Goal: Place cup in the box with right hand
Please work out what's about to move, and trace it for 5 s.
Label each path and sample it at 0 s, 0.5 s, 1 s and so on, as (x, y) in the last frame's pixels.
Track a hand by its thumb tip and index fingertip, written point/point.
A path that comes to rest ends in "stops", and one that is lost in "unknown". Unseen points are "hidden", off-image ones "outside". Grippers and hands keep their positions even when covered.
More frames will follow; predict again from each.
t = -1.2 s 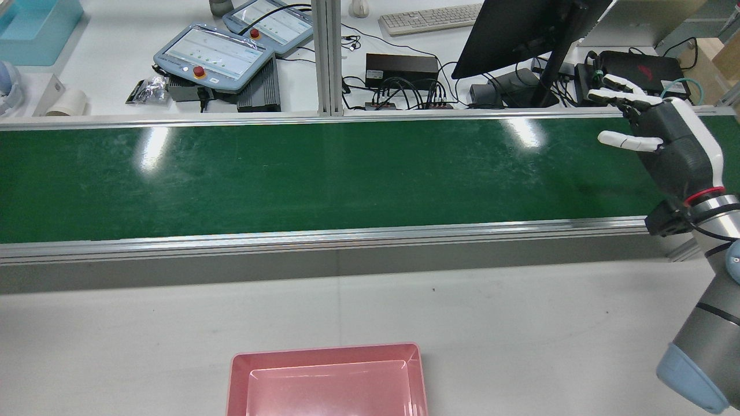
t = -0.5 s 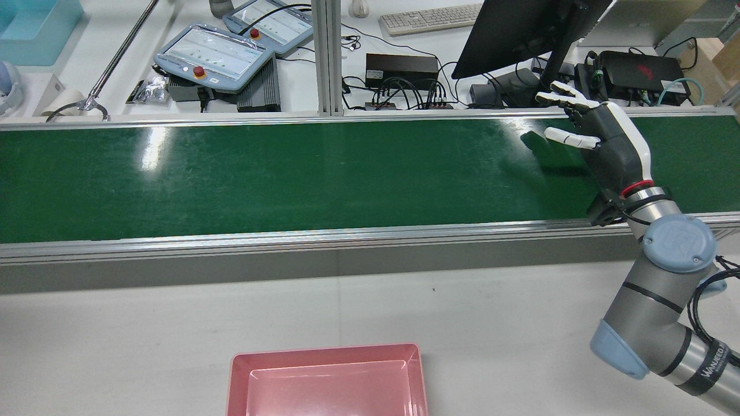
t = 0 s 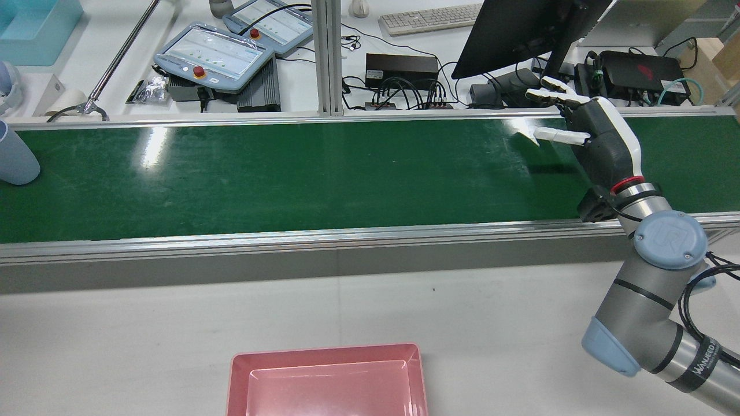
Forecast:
light blue plastic cup: (8, 151) (63, 148) (123, 146) (180, 144) (244, 142) (302, 141) (359, 140) (417, 138) (473, 137) (525, 135) (553, 131)
right robot hand: (535, 132)/(527, 91) (531, 131)/(524, 93) (532, 133)/(525, 94) (528, 129)/(524, 94) (519, 135)/(518, 98) (518, 143)/(516, 104) (522, 153)/(518, 111) (526, 150)/(522, 109) (527, 152)/(523, 111) (524, 149)/(526, 111) (538, 149)/(539, 109)

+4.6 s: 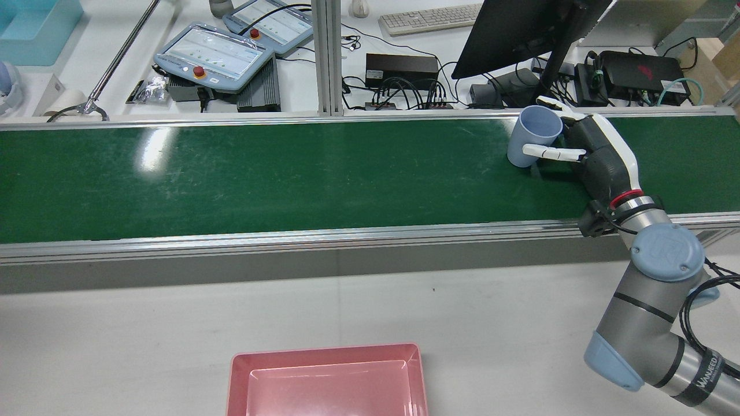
light blue plastic cup: (534, 135) (558, 130) (572, 133) (524, 191) (476, 249) (428, 309) (386, 387) (369, 402) hidden hidden hidden
right robot hand: (524, 148)/(527, 111) (542, 150)/(542, 108) (552, 160)/(549, 113) (504, 232)/(495, 172) (457, 304)/(441, 230) (411, 374)/(389, 288) (379, 406)/(361, 330) (400, 396)/(370, 306) (508, 284)/(491, 217) (617, 172)/(612, 129) (712, 73)/(719, 51)

